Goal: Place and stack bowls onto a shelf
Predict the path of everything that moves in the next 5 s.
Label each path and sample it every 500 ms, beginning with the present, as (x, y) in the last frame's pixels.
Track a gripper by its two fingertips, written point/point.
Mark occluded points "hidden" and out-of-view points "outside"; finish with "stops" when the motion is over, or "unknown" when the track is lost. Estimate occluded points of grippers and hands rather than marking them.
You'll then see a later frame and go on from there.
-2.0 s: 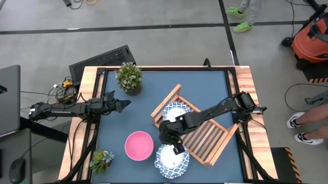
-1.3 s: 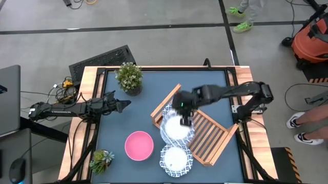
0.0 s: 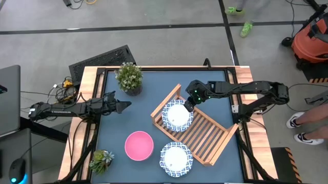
robot's right gripper: (185, 103)/(185, 103) (185, 103)/(185, 103) (185, 103)/(187, 101) (181, 98)/(183, 96) (180, 100)/(181, 97) (184, 130)/(184, 126) (180, 153)/(180, 148) (169, 153)/(167, 146) (168, 148)/(165, 142) stops

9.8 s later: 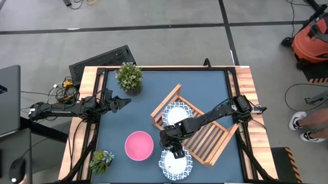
blue-and-white patterned plate: (175, 163) (175, 163) (174, 163) (174, 164) (177, 153) (180, 122) (181, 106) (180, 105) (179, 108) (178, 110) (178, 112)
robot's right gripper: (170, 151)/(168, 144) (170, 151)/(168, 145) (169, 148)/(169, 147) (170, 149)/(170, 149) (174, 141)/(174, 141) (182, 107)/(182, 107) (189, 92)/(189, 92) (190, 97)/(190, 97) (185, 100)/(186, 100) stops

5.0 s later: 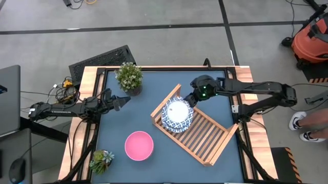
robot's left gripper: (130, 97)/(130, 98) (128, 95)/(129, 95) (127, 92)/(127, 92) (125, 90)/(125, 89) (125, 90)/(125, 89) (127, 92)/(127, 92) (127, 93)/(127, 93) (123, 94)/(122, 96) (122, 100)/(121, 101) (123, 104)/(123, 106) (124, 105)/(123, 107)
robot's right gripper: (183, 100)/(185, 98) (183, 97)/(184, 94) (183, 101)/(184, 98) (185, 102)/(186, 99) (185, 102)/(186, 101) (183, 99)/(183, 98) (177, 100)/(177, 98) (170, 102)/(170, 100) (145, 120)/(146, 118) (145, 134)/(146, 131) (148, 136)/(151, 131)

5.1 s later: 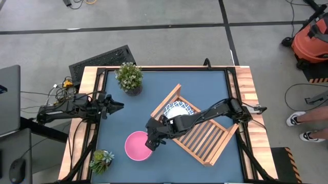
pink bowl: (139, 146) (140, 145) (143, 147) (159, 140) (182, 136) (200, 133) stops
robot's right gripper: (148, 136)/(150, 131) (148, 138)/(151, 134) (149, 135)/(149, 135) (158, 128)/(159, 127) (199, 119)/(199, 119) (205, 124)/(205, 123) (205, 125)/(205, 125) (204, 130)/(208, 126) (201, 122)/(205, 118) (169, 123)/(172, 119) (146, 134)/(149, 128)

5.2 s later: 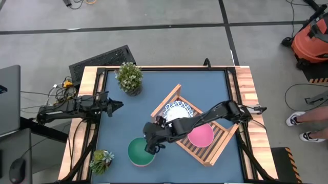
green bowl: (141, 151) (141, 151) (141, 151) (141, 151) (141, 151) (142, 151) (142, 151) (146, 147) (175, 138) (194, 132) (200, 130)
robot's right gripper: (145, 138)/(148, 132) (148, 140)/(150, 133) (149, 141)/(151, 135) (141, 135)/(142, 128) (141, 140)/(142, 133) (142, 139)/(142, 136) (142, 137)/(142, 137) (142, 133)/(142, 133) (174, 121)/(174, 120) (198, 115)/(198, 114) (203, 120)/(203, 119)

